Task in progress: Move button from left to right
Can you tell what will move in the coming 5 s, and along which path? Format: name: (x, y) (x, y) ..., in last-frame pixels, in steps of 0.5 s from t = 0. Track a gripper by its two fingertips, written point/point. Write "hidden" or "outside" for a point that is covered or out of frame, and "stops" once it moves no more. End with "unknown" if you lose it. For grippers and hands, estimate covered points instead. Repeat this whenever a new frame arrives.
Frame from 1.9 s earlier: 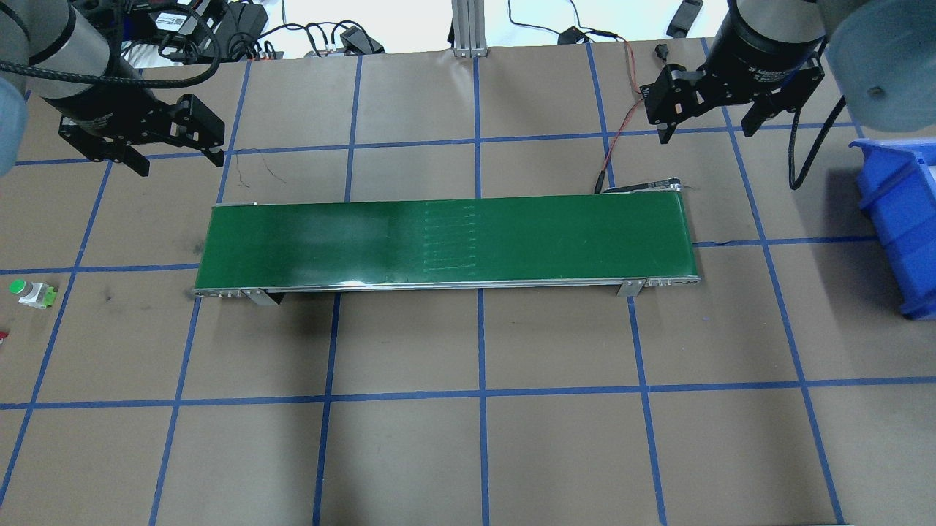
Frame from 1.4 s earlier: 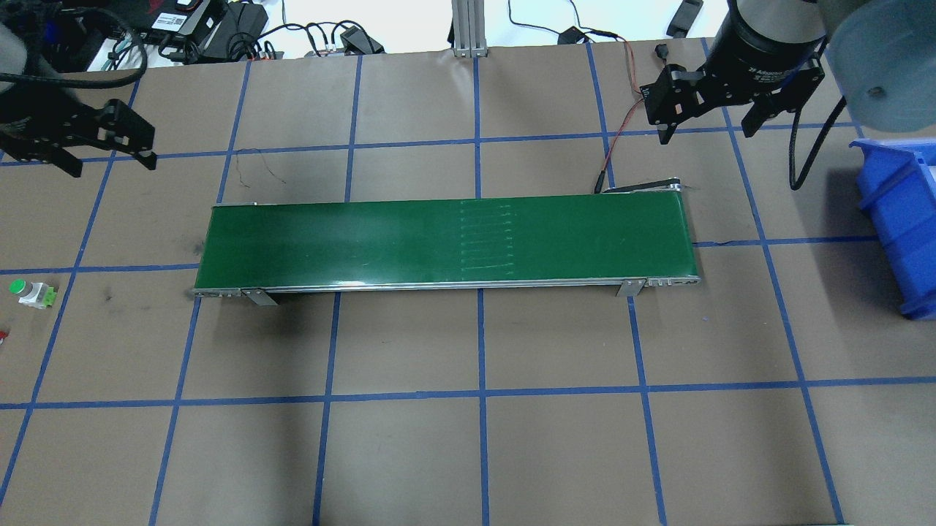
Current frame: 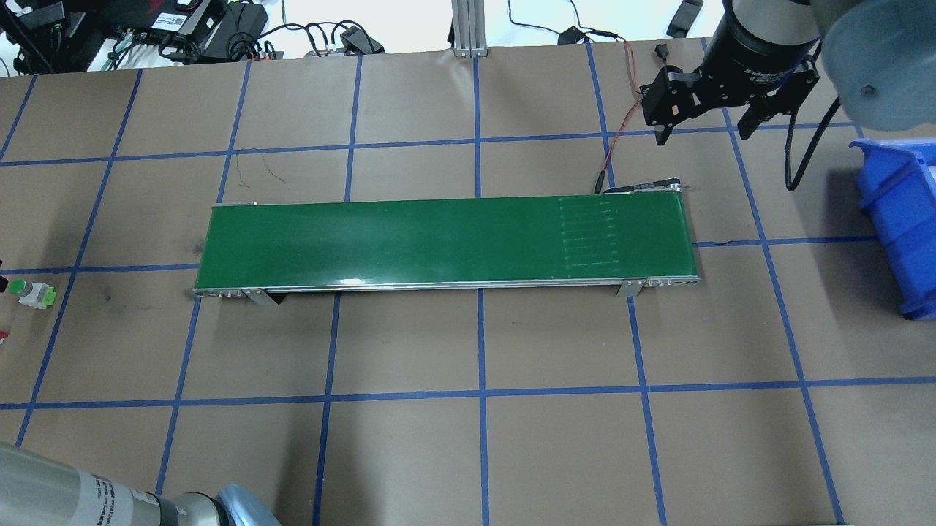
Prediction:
green push button: (34, 294) (34, 294) (34, 294) (34, 294) (34, 294) (24, 275) (44, 230) (107, 197) (176, 181) (197, 208) (207, 224)
robot's left gripper: outside outside/(22, 305) outside/(40, 297) (16, 301)/(50, 296) (40, 302)/(40, 302) (29, 292)/(29, 292) (40, 237)/(40, 237) (129, 193)/(129, 193) (185, 188)/(185, 188) (206, 215)/(206, 215) (216, 232)/(216, 232)

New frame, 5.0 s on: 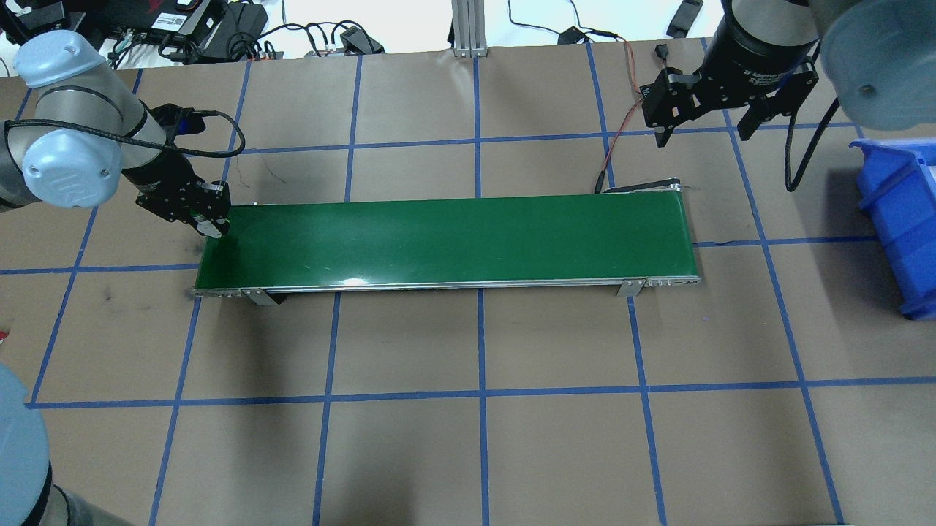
green push button: (206, 224) (212, 232) (223, 237) (255, 237) (293, 236) (332, 234) (369, 233) (407, 232) (449, 230) (488, 229) (528, 228)
robot's left gripper: (215, 231)/(215, 231) (210, 239)/(227, 238) (198, 245)/(243, 239) (201, 231)/(256, 224) (204, 235)/(266, 220) (177, 203)/(244, 185) (170, 186)/(238, 169) stops
robot's right gripper: (662, 140)/(739, 134) (662, 140)/(740, 135) (662, 140)/(739, 135) (662, 140)/(740, 135) (662, 140)/(739, 135) (652, 139)/(728, 136) (600, 129)/(667, 129) (529, 146)/(589, 143) (487, 170)/(542, 170) (474, 196)/(528, 199) (504, 223)/(534, 223)

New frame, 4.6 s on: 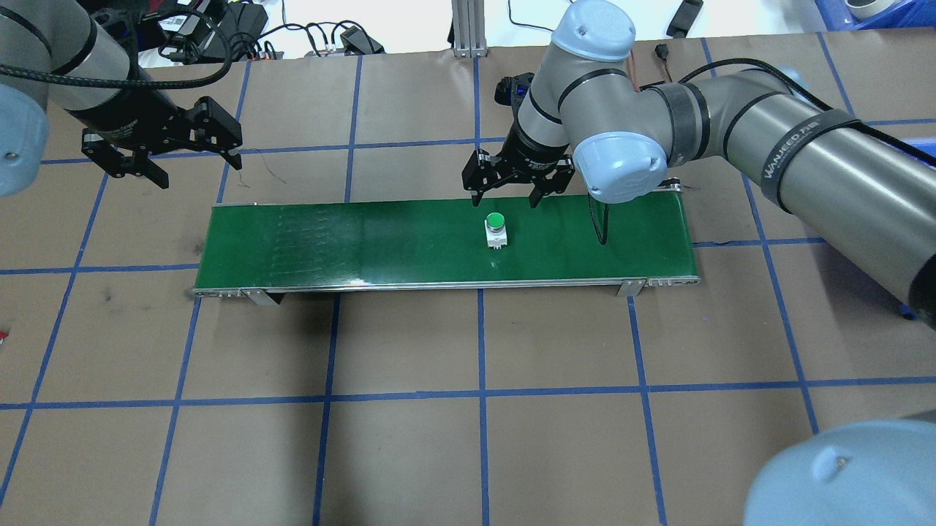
green push button: (496, 229) (535, 228) (558, 227) (591, 189) (746, 137) hidden hidden hidden hidden hidden hidden
robot's right gripper: (475, 199)/(529, 202) (518, 227)/(537, 227) (554, 240)/(554, 240) (584, 197)/(584, 197) (714, 136)/(714, 136) (898, 133)/(898, 133) outside outside outside outside outside

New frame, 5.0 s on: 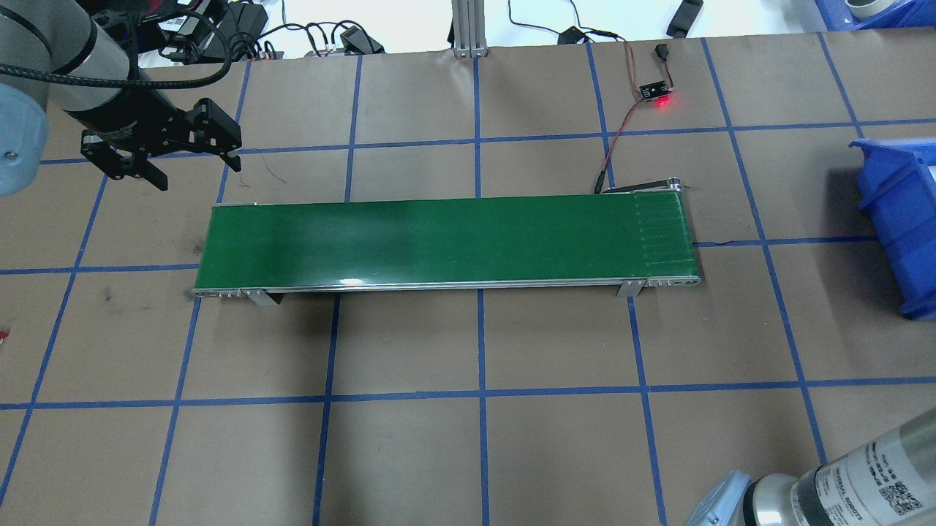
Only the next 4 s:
robot's right gripper: outside outside outside outside (900, 139)/outside (719, 111)/(792, 91) (621, 119)/(695, 97) stops

